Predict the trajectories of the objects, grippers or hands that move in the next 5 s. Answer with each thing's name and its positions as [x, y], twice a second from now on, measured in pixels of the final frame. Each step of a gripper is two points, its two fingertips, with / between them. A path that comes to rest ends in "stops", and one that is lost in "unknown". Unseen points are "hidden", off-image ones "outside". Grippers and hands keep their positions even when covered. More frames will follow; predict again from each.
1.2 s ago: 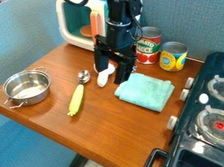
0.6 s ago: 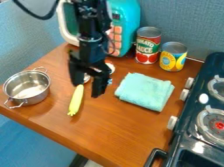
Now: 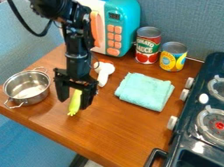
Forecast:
spoon with yellow-green handle: [78, 93] [78, 93] [78, 93] [76, 93] [89, 94] [108, 96] [119, 106] [114, 115] [114, 120] [117, 123] [118, 124]
black robot gripper: [63, 101]/[84, 109] [60, 106]/[81, 112] [62, 110]/[77, 114] [60, 109]/[71, 112] [73, 101]/[84, 105] [91, 94]/[102, 101] [102, 101]/[112, 109] [92, 118]/[103, 124] [93, 130]/[103, 135] [96, 137]/[108, 141] [90, 134]/[111, 138]

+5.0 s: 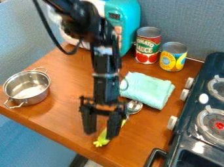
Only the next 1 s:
black robot gripper: [90, 134]/[111, 138] [89, 93]/[112, 103] [87, 79]/[107, 94]

